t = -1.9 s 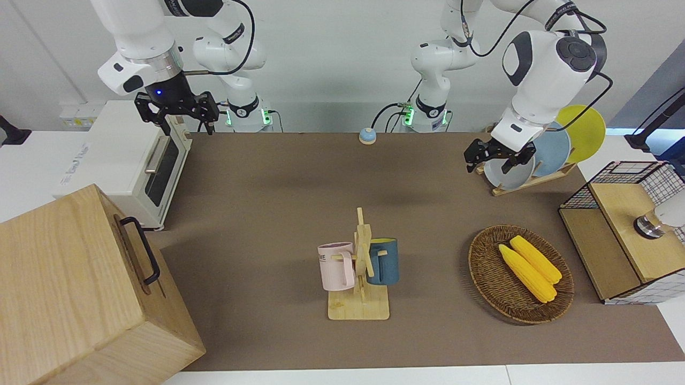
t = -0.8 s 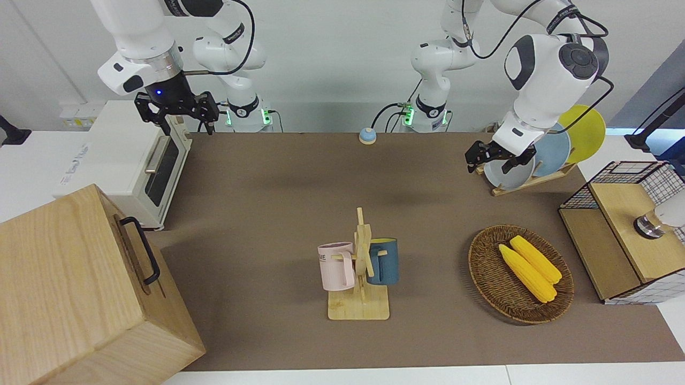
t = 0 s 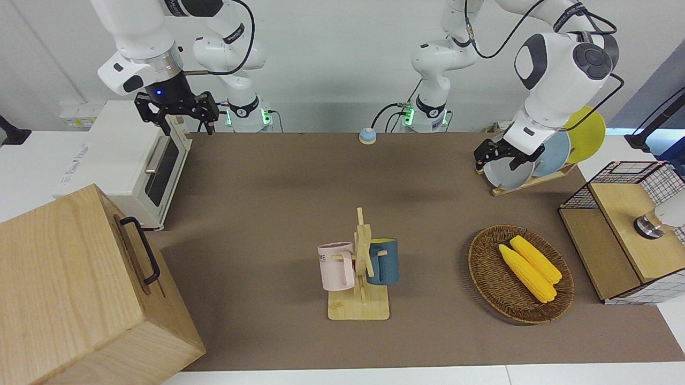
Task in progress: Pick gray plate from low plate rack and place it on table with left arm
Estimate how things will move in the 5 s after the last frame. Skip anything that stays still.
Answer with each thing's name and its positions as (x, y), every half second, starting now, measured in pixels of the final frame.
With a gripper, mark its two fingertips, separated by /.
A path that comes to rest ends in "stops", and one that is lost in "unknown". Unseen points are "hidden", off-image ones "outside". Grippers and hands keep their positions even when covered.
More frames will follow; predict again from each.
gray plate: (508, 161) (508, 161) (508, 161) (508, 161) (508, 161) (508, 161) (508, 161) (508, 161) (508, 160) (510, 155) (513, 143)
robot's left gripper: (479, 167)/(510, 167) (521, 132)/(553, 134) (540, 122)/(571, 123) (531, 130)/(562, 130) (515, 137)/(544, 136) (507, 149)/(535, 148) (505, 151)/(532, 150) (513, 153)/(521, 152) (517, 152)/(520, 152) (521, 143)/(524, 143) (528, 126)/(531, 126)

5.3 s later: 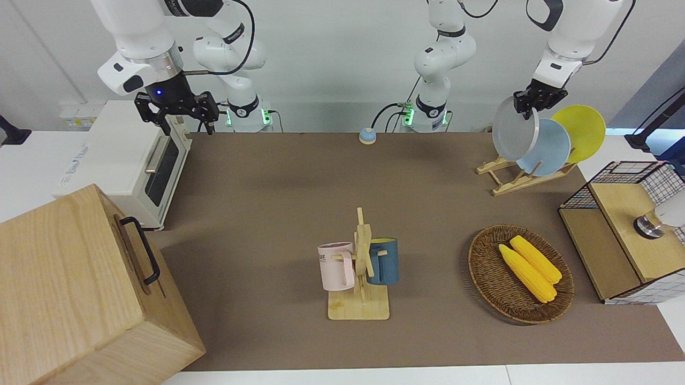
gray plate: (516, 128) (487, 131) (473, 141) (461, 151) (448, 161) (444, 166) (437, 170) (433, 172) (431, 175) (431, 180) (430, 184)
robot's left gripper: (524, 119)/(527, 118) (498, 122)/(501, 122) (473, 131)/(475, 131) (464, 144)/(466, 145) (462, 156)/(463, 157) (457, 163)/(458, 164) (448, 166)/(449, 167) (444, 168)/(445, 169) (441, 168)/(447, 171) (440, 165)/(457, 172) (447, 166)/(466, 173)

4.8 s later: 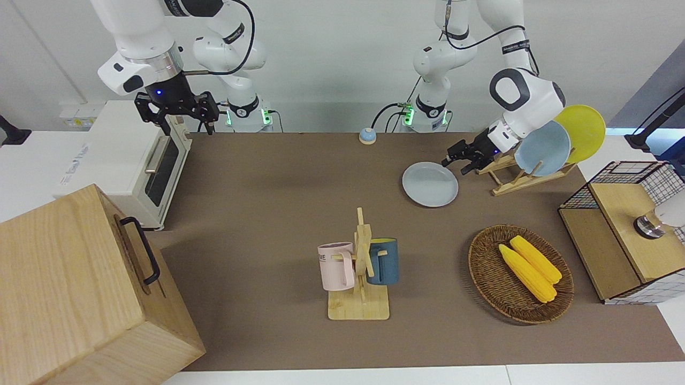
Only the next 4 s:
robot's left gripper: (444, 165)/(462, 173) (455, 167)/(476, 172) (464, 158)/(490, 160) (479, 145)/(508, 146) (484, 142)/(514, 142) stops

